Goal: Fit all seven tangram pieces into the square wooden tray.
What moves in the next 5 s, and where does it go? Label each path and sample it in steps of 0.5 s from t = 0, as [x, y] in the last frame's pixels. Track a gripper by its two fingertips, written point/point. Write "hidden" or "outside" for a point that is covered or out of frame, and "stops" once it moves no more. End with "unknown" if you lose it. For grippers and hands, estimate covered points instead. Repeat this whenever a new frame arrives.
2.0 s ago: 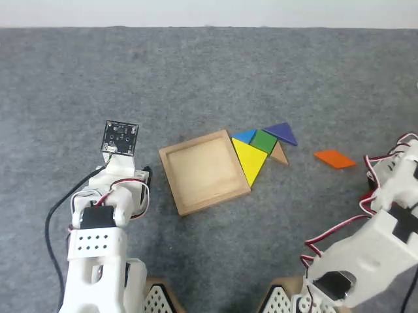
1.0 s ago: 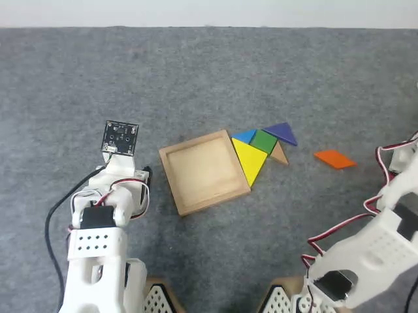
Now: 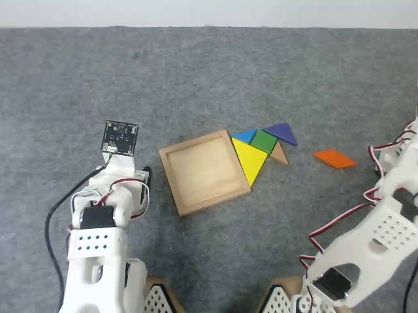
large red triangle: hidden hidden [403, 170] [401, 171] [396, 173] [394, 173] [393, 176] [391, 180] [390, 178] stops
right gripper: [385, 177]/[391, 182] [394, 176]/[399, 180] [402, 174]/[408, 179] [407, 170]/[413, 174] [398, 164]/[404, 169] [390, 162]/[396, 167] [396, 163]/[401, 167] [405, 163]/[411, 167] [411, 166]/[416, 171] [398, 167]/[404, 172] [391, 166]/[397, 171]

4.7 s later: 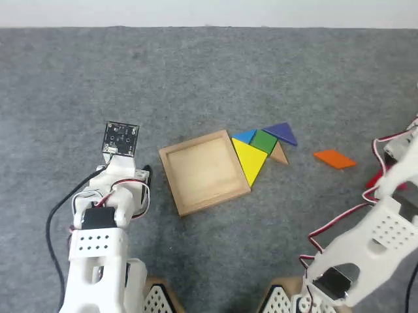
large red triangle: [390, 177] [390, 174] [390, 172] [393, 170] [394, 167] hidden hidden [383, 170] [381, 172] [379, 173] [384, 168]
right gripper: [392, 166]/[398, 170] [390, 166]/[396, 171] [389, 167]/[394, 171] [391, 165]/[396, 170] [390, 162]/[396, 167] [393, 155]/[399, 159] [393, 155]/[398, 159] [389, 156]/[394, 161] [394, 147]/[400, 152] [381, 161]/[387, 166] [383, 157]/[389, 162]

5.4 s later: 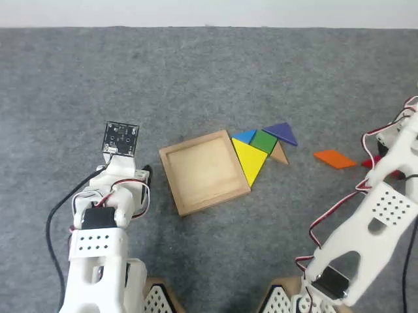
large red triangle: [387, 163] [378, 154] [374, 149] [372, 147] [372, 147] [371, 149] [367, 155] [364, 162] [358, 176] [351, 189] [347, 194]
orange parallelogram: [335, 159] [335, 159] [335, 159] [335, 159] [335, 159] [335, 159] [334, 161] [333, 161] [331, 163] [329, 164] [327, 163]
right gripper: [385, 154]/[391, 158] [375, 147]/[381, 151] [367, 143]/[374, 147] [371, 138]/[377, 142] [368, 136]/[374, 140] [361, 140]/[368, 143] [357, 151]/[363, 155] [357, 155]/[364, 159] [356, 163]/[363, 167] [355, 171]/[362, 175] [350, 177]/[356, 180]

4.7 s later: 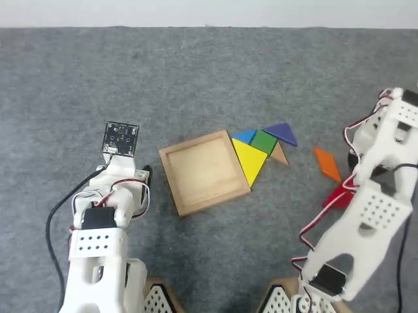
large red triangle: [348, 195] [346, 193] [343, 191] [341, 190] [338, 193] [336, 185] [336, 183] [335, 183] [329, 181] [301, 189] [292, 191]
orange parallelogram: [328, 164] [327, 163] [325, 161] [325, 160] [325, 160] [325, 160] [325, 160] [325, 160] [319, 157] [316, 150] hidden
right gripper: [355, 175]/[361, 179] [347, 178]/[353, 181] [339, 181]/[345, 184] [337, 182]/[343, 186] [344, 180]/[350, 183] [344, 186]/[351, 190] [332, 177]/[339, 180] [329, 178]/[336, 181] [327, 173]/[334, 175] [314, 162]/[322, 165] [306, 167]/[313, 168]

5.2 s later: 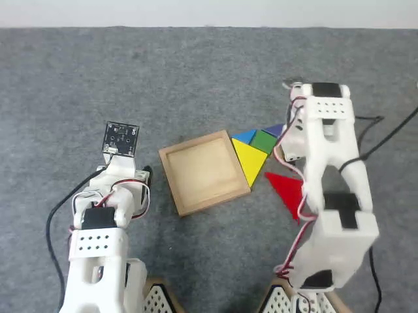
large red triangle: [289, 191] [290, 193] [291, 194] [292, 197] [297, 206] [302, 214] [305, 217] [306, 220] stops
right gripper: [303, 170]/[310, 170] [299, 179]/[306, 178] [295, 189]/[302, 187] [292, 199]/[299, 195] [294, 207]/[301, 205] [295, 216]/[302, 214] [295, 217]/[303, 214] [300, 199]/[308, 198] [306, 181]/[313, 182] [318, 189]/[325, 190] [304, 228]/[311, 225]

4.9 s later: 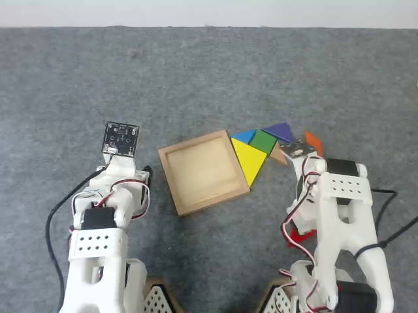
large red triangle: [306, 222] [306, 217] [308, 196] [309, 182] stops
right gripper: [303, 227]/[310, 224] [305, 225]/[312, 221] [306, 194]/[313, 191] [317, 156]/[325, 154] [304, 167]/[313, 167] [300, 178]/[308, 179] [304, 178]/[312, 179] stops

